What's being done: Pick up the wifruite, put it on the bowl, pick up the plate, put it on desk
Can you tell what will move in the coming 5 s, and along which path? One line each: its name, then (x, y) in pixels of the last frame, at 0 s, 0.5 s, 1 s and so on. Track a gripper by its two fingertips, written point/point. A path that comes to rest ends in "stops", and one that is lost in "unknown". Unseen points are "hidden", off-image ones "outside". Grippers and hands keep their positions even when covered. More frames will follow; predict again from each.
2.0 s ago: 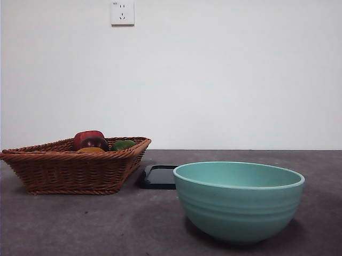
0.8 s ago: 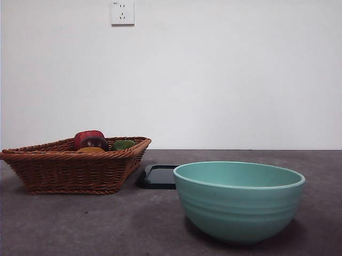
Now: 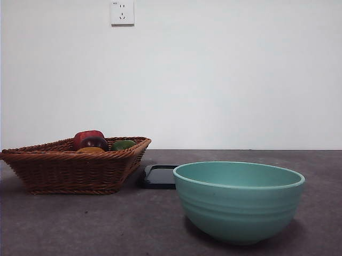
orange-brown fruit: (90, 162) (90, 162) (90, 162) (90, 162) (90, 162) (90, 162) (90, 162) (90, 162) (90, 162) (88, 161) (86, 146)
left gripper: outside outside outside outside outside outside (41, 68)/(89, 27) (56, 128)/(107, 118) (63, 164)/(112, 162) (65, 166)/(104, 163) (70, 153)/(105, 149)

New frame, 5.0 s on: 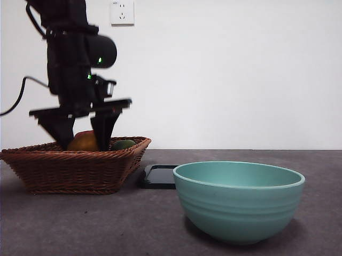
orange-brown fruit: (85, 149) (99, 82) (155, 53) (207, 102) (228, 166) (235, 180) (240, 189) (242, 202) stops
left gripper: (69, 155)/(104, 152) (86, 98)/(122, 92) (143, 77)/(184, 64) (191, 126)/(240, 117) (209, 186)/(259, 187) (214, 199)/(265, 202) (213, 204)/(273, 208) (204, 173)/(280, 170) (198, 81)/(280, 58) outside outside

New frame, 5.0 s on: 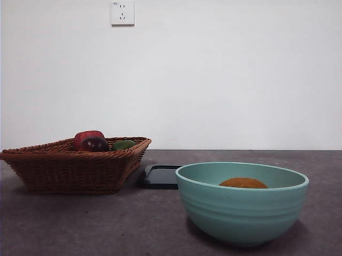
orange-brown fruit: (243, 203) (243, 203) (243, 203) (243, 203) (242, 203) (234, 202) (230, 201) hidden hidden hidden hidden
teal bowl: (242, 203) (242, 203) (242, 203) (242, 203) (242, 203) (243, 202) (244, 193) (220, 157) (210, 153) (210, 162) (210, 162)
right gripper: outside outside outside (278, 108)/(339, 131) (281, 177)/(337, 181) (269, 195)/(315, 194) (272, 192)/(279, 191) (249, 153)/(253, 152) (237, 147)/(241, 147) (236, 96)/(264, 99) (252, 4)/(300, 13)

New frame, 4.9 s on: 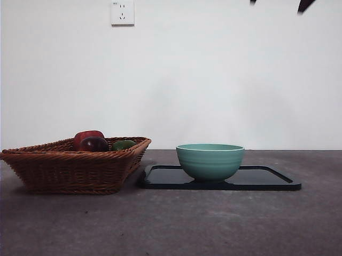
left gripper: outside outside outside outside (103, 34)/(162, 15) (144, 89)/(214, 71) (174, 113)/(230, 106) (182, 134)/(233, 131) (186, 148)/(234, 147) (187, 156)/(233, 154) (193, 160)/(228, 158)

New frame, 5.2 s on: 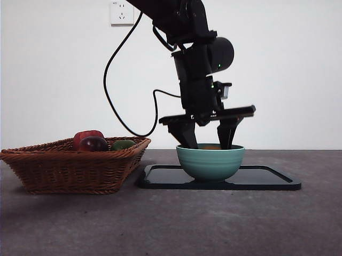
orange-brown fruit: (211, 157) (208, 92) (186, 58) (77, 124) (83, 156) (82, 162) stops
left gripper: (197, 161)/(224, 158) (195, 96)/(225, 92) (171, 61)/(204, 57) (63, 128)/(98, 130) (71, 157)/(104, 155) (59, 155)/(110, 153) outside outside outside outside outside
right gripper: outside outside outside outside outside outside outside outside outside (308, 46)/(331, 74) (227, 125)/(272, 142)

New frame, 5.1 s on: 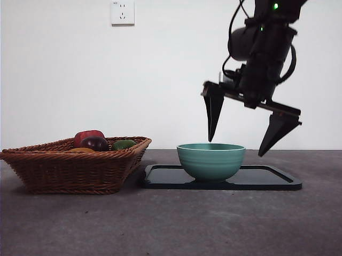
teal bowl: (211, 162) (220, 145) (226, 149) (220, 190) (221, 200) stops
right gripper: (210, 141)/(260, 156) (242, 140)/(259, 144) (259, 146)/(265, 145) (254, 185)/(263, 182) (245, 162)/(279, 167) (235, 126)/(299, 142) outside outside outside outside outside

